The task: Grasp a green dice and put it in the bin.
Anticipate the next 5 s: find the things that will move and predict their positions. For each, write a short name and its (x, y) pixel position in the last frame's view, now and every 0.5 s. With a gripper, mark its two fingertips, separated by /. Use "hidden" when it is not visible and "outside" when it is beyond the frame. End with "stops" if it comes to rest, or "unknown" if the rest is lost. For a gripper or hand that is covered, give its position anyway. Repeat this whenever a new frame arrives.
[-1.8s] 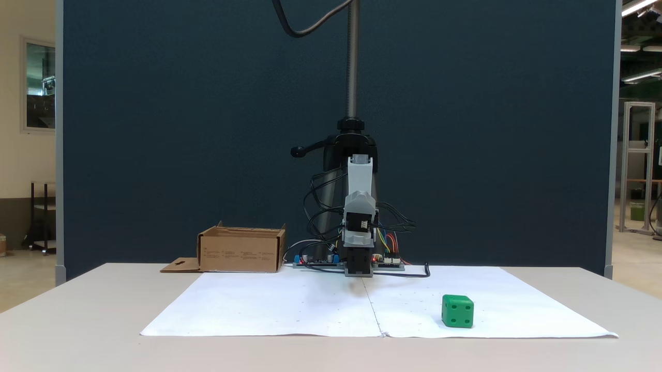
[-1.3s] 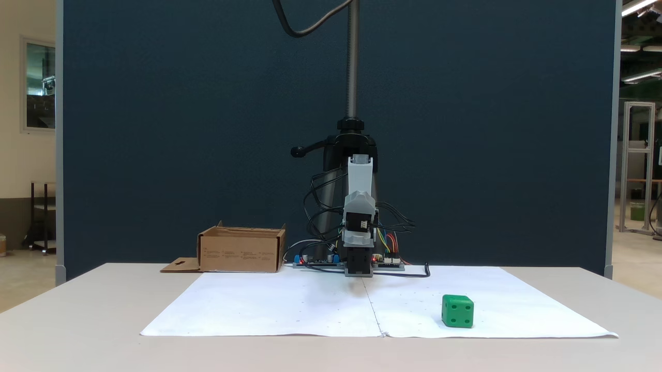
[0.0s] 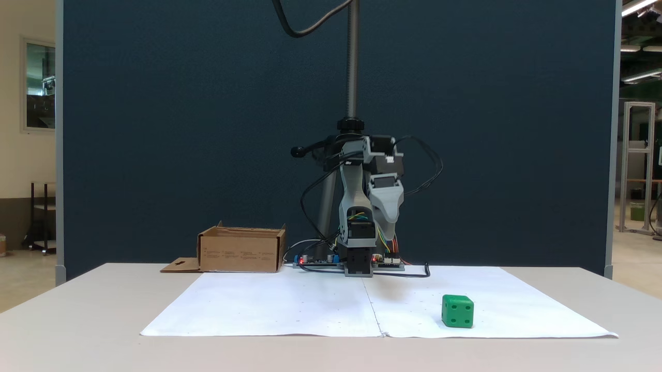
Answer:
green dice: (457, 311) (457, 311) (457, 311) (457, 311) (457, 311) (457, 311) (457, 311) (457, 311) (457, 311) (457, 311) (434, 291)
gripper: (420, 189)/(405, 215) (457, 196)/(430, 217) (514, 199)/(480, 221) (525, 243)/(487, 260) (529, 259)/(490, 276) (534, 274)/(494, 289) (531, 289)/(491, 302) (531, 301)/(491, 313) (529, 309)/(494, 319) (524, 313)/(492, 322) (509, 318)/(488, 323)

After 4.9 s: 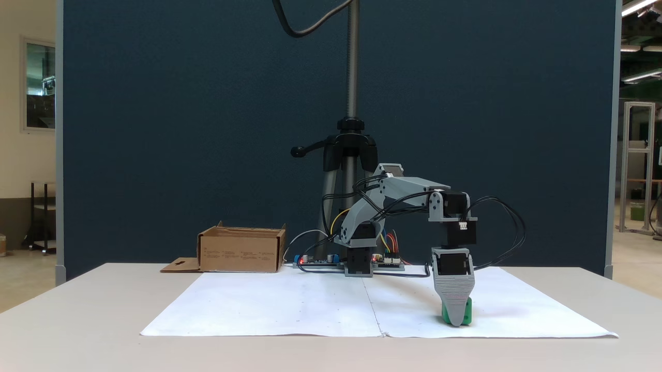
green dice: (456, 309) (343, 219) (262, 191) hidden hidden hidden hidden hidden hidden hidden hidden
gripper: (513, 318)/(492, 324) (357, 209)/(348, 221) (208, 158)/(218, 171) (200, 174)/(210, 184) (214, 210)/(221, 217) (215, 221)/(228, 231) (195, 158)/(207, 178) (213, 120)/(225, 153) (337, 116)/(337, 155) (366, 202)/(364, 234) (363, 216)/(363, 247)

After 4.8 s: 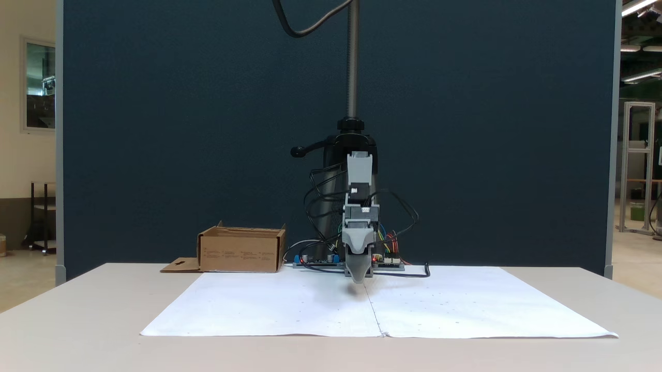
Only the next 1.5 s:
gripper: (363, 213)/(363, 245) (364, 205)/(364, 237) (364, 172)/(365, 203) (363, 155)/(364, 183)

